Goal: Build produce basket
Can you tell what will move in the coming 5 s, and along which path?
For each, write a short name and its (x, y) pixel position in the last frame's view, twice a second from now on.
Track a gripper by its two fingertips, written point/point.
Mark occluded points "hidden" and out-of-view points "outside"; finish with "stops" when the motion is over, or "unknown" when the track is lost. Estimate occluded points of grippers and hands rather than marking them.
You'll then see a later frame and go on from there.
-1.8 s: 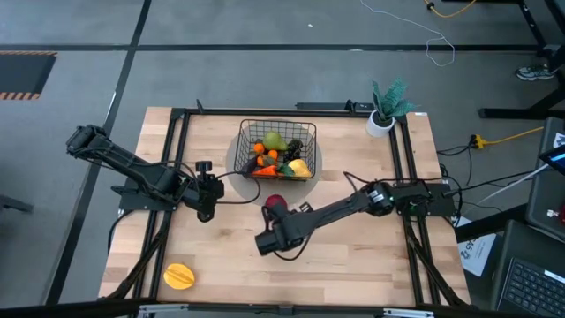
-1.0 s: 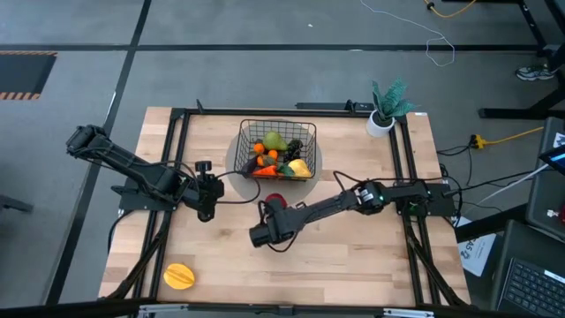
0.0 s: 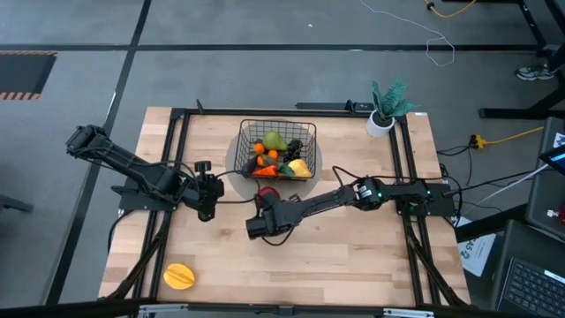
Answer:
red pomegranate: (268, 198) (267, 197) (267, 197) (267, 197) (267, 196) (266, 196) (264, 201) (258, 200) (247, 176) (249, 159) (252, 146)
robot's left gripper: (222, 184)/(222, 192) (222, 184)/(223, 192) (223, 184)/(223, 192) (222, 184)/(223, 192) (222, 184)/(223, 192) (222, 184)/(223, 192) (221, 183)/(221, 191) (213, 176)/(213, 184) stops
robot's right gripper: (272, 211)/(278, 207) (271, 211)/(277, 208) (272, 211)/(279, 208) (272, 209)/(278, 206) (271, 208)/(277, 205) (271, 206)/(272, 206) (272, 213)/(272, 213) (268, 212)/(268, 212) (258, 182)/(258, 182) (261, 156)/(261, 156) (260, 155)/(262, 154)

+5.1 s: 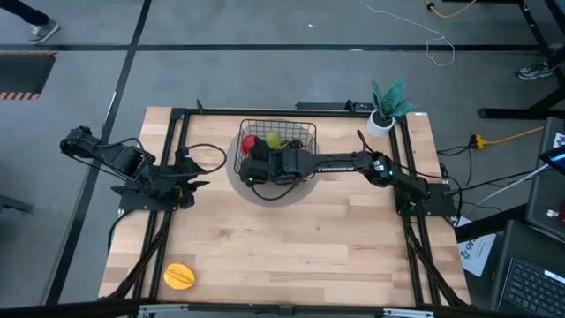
red pomegranate: (252, 146) hidden hidden hidden (257, 162) stops
robot's left gripper: (210, 174)/(211, 182) (210, 174)/(211, 182) (210, 174)/(211, 182) (210, 174)/(211, 182) (210, 174)/(211, 182) (210, 178)/(210, 187) (209, 209)/(206, 216) (203, 223)/(197, 229) (194, 241)/(187, 246) (192, 269)/(184, 275) (196, 250)/(194, 259)
robot's right gripper: (260, 155)/(262, 154) (259, 154)/(264, 151) (254, 155)/(263, 149) (252, 186)/(259, 179) (254, 226)/(259, 215) (237, 263)/(240, 252) (221, 277)/(221, 264) (208, 280)/(208, 267) (227, 281)/(226, 270) (246, 255)/(248, 243) (278, 262)/(283, 251)

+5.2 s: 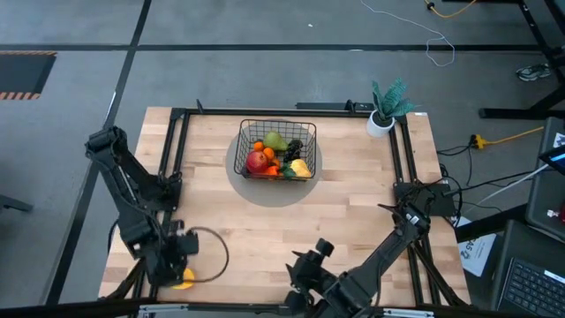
yellow star fruit: (179, 276) (179, 276) (180, 276) (184, 275) (227, 231) (262, 183) (292, 146) (300, 147) stops
robot's left gripper: (189, 255)/(189, 264) (175, 271)/(175, 280) (178, 271)/(177, 279) (184, 275)/(184, 275) (220, 231)/(221, 231) (268, 166)/(268, 166) (293, 133)/(293, 135) (287, 122)/(288, 129) (246, 114)/(248, 121) (188, 133)/(189, 142) (193, 148)/(192, 156)
robot's right gripper: (287, 264)/(293, 253) (292, 262)/(298, 251) (292, 262)/(298, 252) (293, 261)/(299, 251) (293, 264)/(299, 254) (290, 266)/(297, 256) (293, 256)/(300, 247) (294, 253)/(301, 244) (293, 243)/(299, 233) (290, 247)/(297, 237) (280, 236)/(287, 227)

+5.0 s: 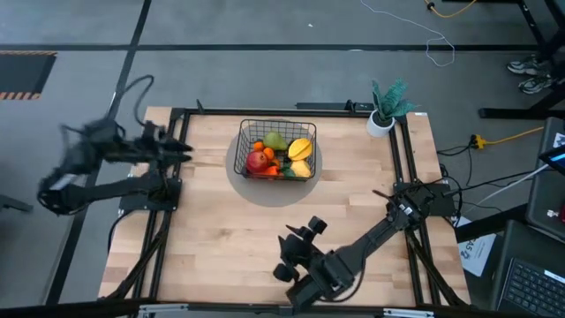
robot's left gripper: (193, 148)/(192, 156) (223, 175)/(220, 184) (223, 195)/(218, 204) (221, 199)/(217, 209) stops
robot's right gripper: (280, 236)/(287, 227) (278, 228)/(285, 218) (255, 217)/(259, 206) (262, 195)/(267, 184) (265, 203)/(267, 193) (283, 210)/(284, 200) (326, 204)/(326, 194) (342, 197)/(342, 187) (351, 191)/(351, 181) (358, 188)/(357, 177) (357, 188)/(357, 178)

